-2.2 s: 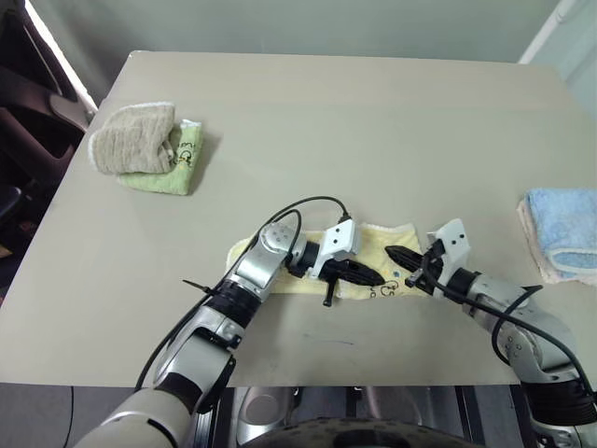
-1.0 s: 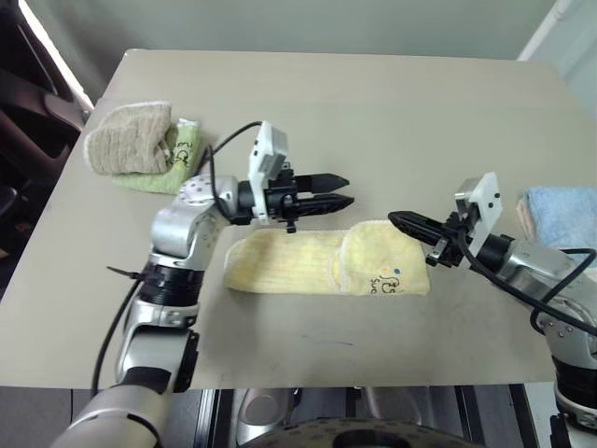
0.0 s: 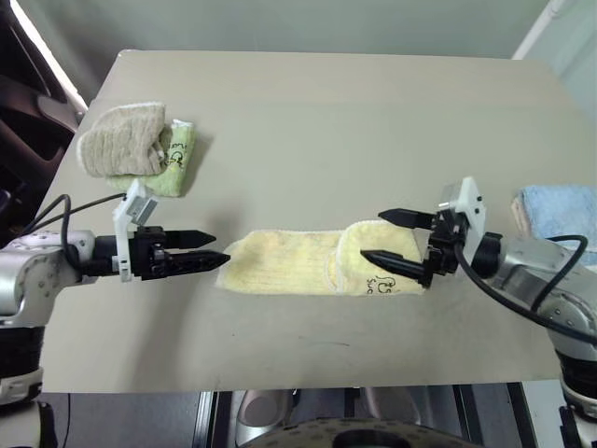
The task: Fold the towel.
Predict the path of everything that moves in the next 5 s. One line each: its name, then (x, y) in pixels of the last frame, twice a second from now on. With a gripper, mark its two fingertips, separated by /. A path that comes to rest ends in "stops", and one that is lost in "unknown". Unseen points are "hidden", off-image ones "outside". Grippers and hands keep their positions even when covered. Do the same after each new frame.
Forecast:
yellow towel: (326, 260) (318, 263) (313, 259) (311, 256) (313, 257) (313, 257) (312, 257) (321, 251) (342, 251) (353, 258) (360, 259)
left gripper: (216, 238)/(231, 258) (207, 272)/(203, 282) (210, 286)/(207, 303) (216, 264)/(213, 288) (233, 244)/(226, 273) (242, 244)/(236, 259) (243, 247)/(240, 251) (270, 242)/(267, 245) (323, 251)/(321, 253) (359, 259)/(359, 265) (372, 244)/(376, 259)
right gripper: (360, 252)/(378, 215) (350, 238)/(370, 209) (348, 230)/(371, 204) (350, 224)/(375, 201) (355, 223)/(381, 201) (359, 224)/(385, 203) (362, 226)/(388, 205) (372, 225)/(398, 204) (395, 220)/(424, 200) (413, 220)/(447, 201) (420, 218)/(456, 199)

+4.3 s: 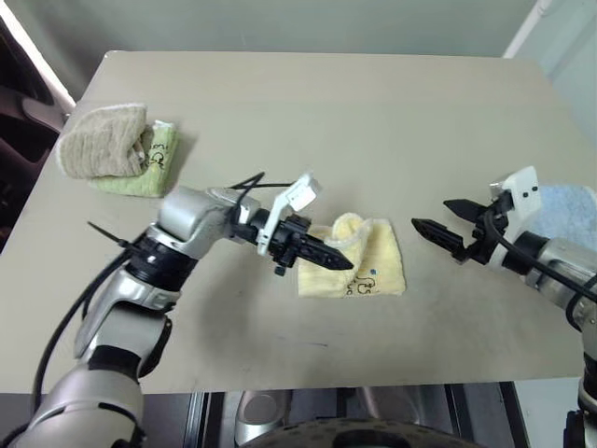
yellow towel: (351, 258) (357, 258) (364, 259) (366, 259) (367, 259) (366, 259) (362, 259) (363, 258) (361, 259) (361, 258) (355, 257)
left gripper: (354, 265)/(352, 268) (367, 250)/(369, 262) (380, 235)/(386, 255) (361, 208)/(367, 231) (357, 223)/(357, 226) (360, 237)/(360, 239) (358, 258)/(358, 260) (362, 259)/(361, 261) (350, 258)/(349, 261) (344, 242)/(344, 245) (339, 238)/(339, 240)
right gripper: (410, 220)/(443, 202) (417, 219)/(452, 200) (424, 217)/(461, 198) (415, 218)/(441, 201) (392, 222)/(395, 220) (381, 227)/(384, 226) (364, 240)/(367, 238) (356, 240)/(360, 238) (359, 239)/(367, 231) (368, 224)/(390, 207) (369, 240)/(384, 234)

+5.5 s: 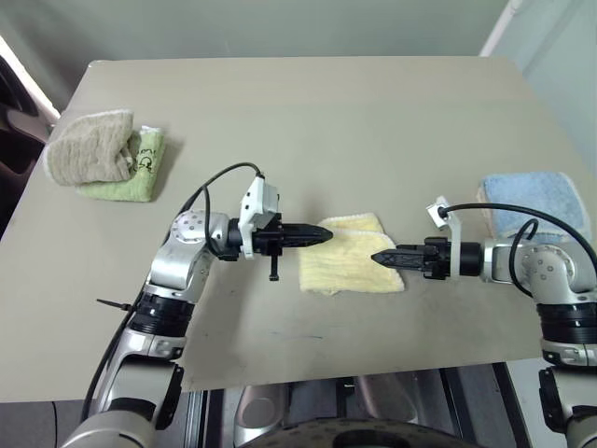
yellow towel: (350, 256) (345, 260) (342, 267) (397, 216) (500, 194) (590, 205) (581, 207) (571, 214) (572, 222) stops
left gripper: (333, 233)/(333, 236) (334, 231)/(334, 234) (333, 228)/(332, 231) (341, 220)/(340, 223) (354, 217)/(354, 220) (368, 218)/(367, 221) (370, 220)/(369, 223) (366, 220)/(365, 223) (363, 220)/(363, 222) (365, 222)/(365, 225) (349, 210)/(350, 219)
right gripper: (370, 257)/(378, 260) (352, 266)/(359, 269) (347, 273)/(352, 273) (400, 217)/(404, 220) (501, 211)/(504, 216) (593, 240)/(595, 244) (588, 207)/(591, 213) (567, 215)/(569, 221) (559, 222)/(561, 230) (589, 229)/(592, 246) (502, 207)/(525, 202)

